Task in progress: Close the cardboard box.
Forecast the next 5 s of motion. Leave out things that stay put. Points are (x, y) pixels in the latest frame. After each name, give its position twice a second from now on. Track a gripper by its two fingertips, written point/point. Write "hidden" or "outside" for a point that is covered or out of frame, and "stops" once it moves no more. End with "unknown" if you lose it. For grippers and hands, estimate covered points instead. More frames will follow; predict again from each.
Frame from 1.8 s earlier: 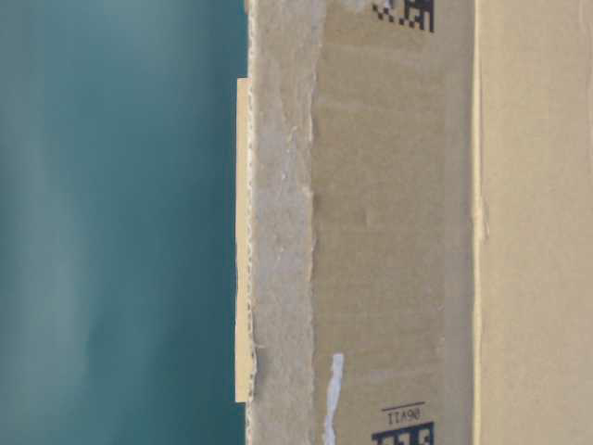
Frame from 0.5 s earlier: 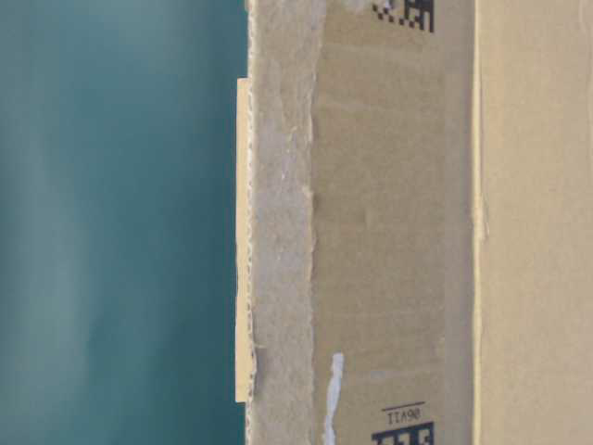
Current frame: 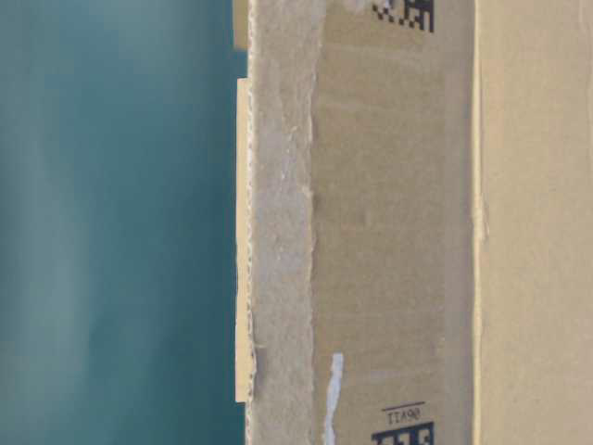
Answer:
cardboard box: (417, 222) (417, 222) (418, 222) (419, 222) (420, 222) (420, 222) (420, 222) (420, 222) (420, 222) (427, 222) (434, 223)
left gripper: outside outside outside outside (358, 239)/(361, 243) (395, 256)/(397, 259) (398, 259)/(401, 262) (398, 259)/(401, 262) (398, 259)/(401, 262) (398, 259)/(401, 262) (356, 247)/(359, 251)
right gripper: outside (292, 65)/(297, 58) (331, 97)/(336, 91) (370, 129)/(375, 123) (394, 148)/(398, 143) (384, 141)/(389, 135) (343, 107)/(349, 100) outside outside (301, 6)/(317, 3) (326, 17)/(341, 13)

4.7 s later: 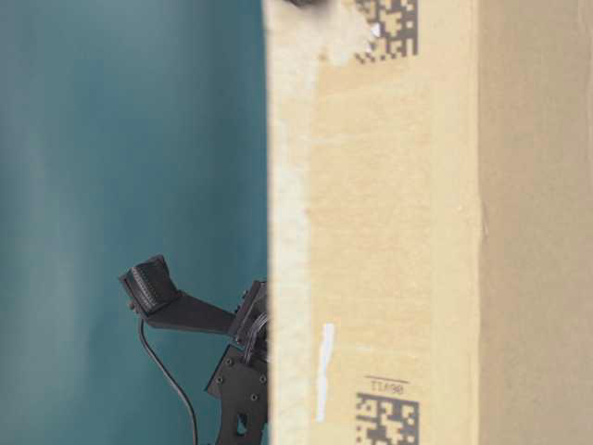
cardboard box: (430, 222) (436, 224) (443, 225) (447, 225) (447, 225) (443, 225) (437, 225) (453, 225) (480, 224) stops
left gripper: (398, 259)/(401, 262) (324, 237)/(328, 242) (249, 216)/(254, 222) (222, 234)/(226, 239) (284, 256)/(286, 261) (283, 260)/(285, 265) (274, 276)/(276, 283) (321, 307)/(323, 316) (390, 328)/(395, 338) stops
right gripper: (301, 6)/(317, 3) (345, 25)/(360, 21) (389, 45)/(403, 38) (416, 57)/(429, 50) (415, 61)/(429, 54) (415, 62)/(429, 55) (415, 62)/(429, 55) (413, 62)/(427, 55) (413, 62)/(426, 55) (393, 80)/(405, 71) (390, 81)/(402, 74)

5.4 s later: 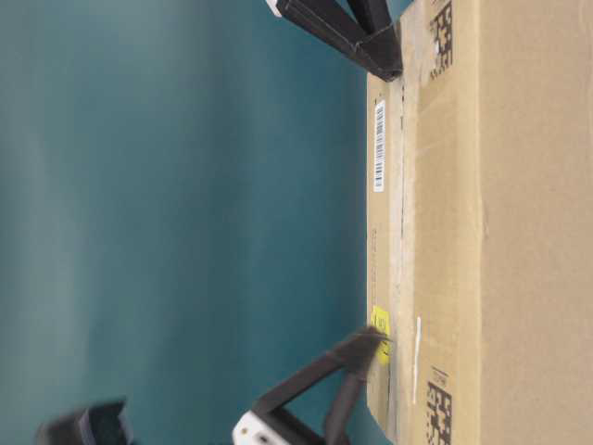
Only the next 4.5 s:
left gripper: (375, 327)/(382, 337) (358, 373)/(374, 381) (385, 370)/(397, 376) (391, 370)/(402, 375) stops

